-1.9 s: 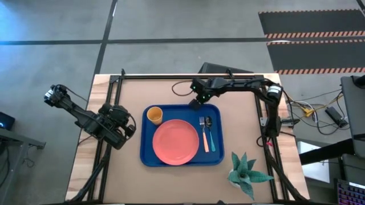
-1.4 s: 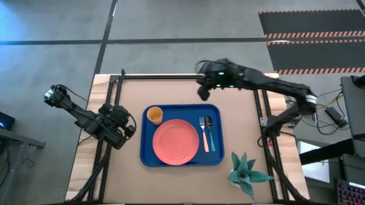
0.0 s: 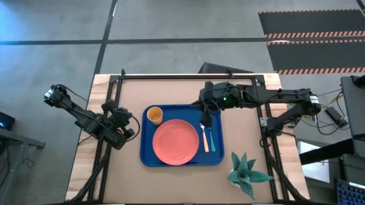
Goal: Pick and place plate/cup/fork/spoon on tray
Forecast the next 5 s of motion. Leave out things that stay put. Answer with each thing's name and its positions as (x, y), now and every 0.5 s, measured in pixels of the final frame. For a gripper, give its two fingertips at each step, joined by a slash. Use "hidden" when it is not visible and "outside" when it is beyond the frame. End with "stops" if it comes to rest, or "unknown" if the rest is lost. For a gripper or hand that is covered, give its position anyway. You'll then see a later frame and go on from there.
robot's left gripper: (131, 114)/(131, 114) (133, 113)/(133, 113) (132, 120)/(132, 120) (135, 124)/(135, 124) (135, 124)/(135, 124) (136, 125)/(136, 125) (136, 125)/(136, 125) (135, 121)/(135, 121) (135, 119)/(135, 119) (133, 103)/(133, 103) (144, 108)/(144, 108)
robot's right gripper: (190, 105)/(190, 105) (211, 119)/(211, 119) (230, 128)/(230, 128) (230, 124)/(230, 124) (231, 123)/(231, 123) (230, 130)/(230, 130) (229, 130)/(229, 130) (229, 130)/(229, 130) (229, 129)/(229, 129) (228, 127)/(228, 126) (232, 126)/(232, 126)

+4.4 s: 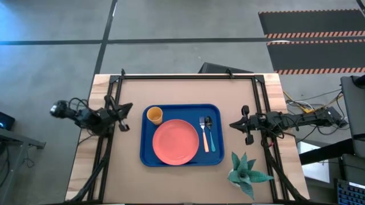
robot's left gripper: (132, 105)/(132, 105) (143, 108)/(143, 108) (148, 115)/(148, 115) (149, 116)/(149, 116) (149, 116)/(149, 116) (146, 117)/(146, 117) (143, 117)/(143, 117) (140, 121)/(140, 121) (142, 125)/(142, 125) (144, 127)/(144, 127) (139, 124)/(139, 124)

